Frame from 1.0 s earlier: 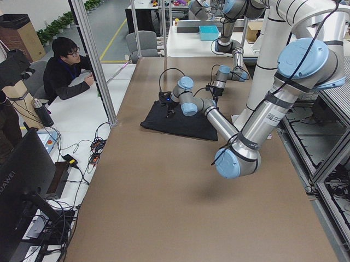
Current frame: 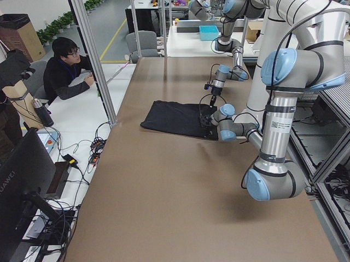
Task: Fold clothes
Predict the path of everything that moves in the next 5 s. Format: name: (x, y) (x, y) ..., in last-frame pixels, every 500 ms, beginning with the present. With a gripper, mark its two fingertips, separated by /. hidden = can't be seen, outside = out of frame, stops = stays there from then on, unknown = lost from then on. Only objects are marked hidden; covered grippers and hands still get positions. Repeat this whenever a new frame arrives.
black garment: (180, 120) (180, 120) (180, 119) (180, 119) (180, 118) (181, 117) (184, 116) (188, 115) (188, 114) (184, 114) (180, 114)
left gripper: (205, 137)/(208, 136) (209, 139)/(212, 137) (213, 141)/(215, 138) (216, 140)/(217, 137) (217, 135)/(218, 133) (218, 128)/(218, 126) (218, 123)/(219, 121) (219, 119)/(220, 117) (212, 117)/(213, 115) (201, 116)/(201, 115) (189, 115)/(190, 114)
right gripper: (210, 108)/(212, 108) (210, 107)/(212, 107) (209, 106)/(211, 107) (209, 106)/(211, 106) (209, 105)/(211, 106) (210, 104)/(212, 104) (213, 101)/(215, 101) (216, 98)/(218, 98) (210, 97)/(212, 97) (198, 96)/(199, 97) (186, 96)/(187, 97)

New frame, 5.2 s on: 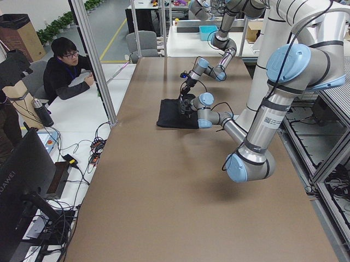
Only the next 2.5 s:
left gripper: (184, 115)/(184, 114) (179, 115)/(180, 114) (174, 117)/(175, 116) (168, 121)/(169, 120) (162, 127)/(164, 125) (156, 132)/(158, 130)
right gripper: (180, 96)/(182, 97) (175, 96)/(176, 96) (170, 97)/(172, 98) (168, 98)/(169, 98) stops

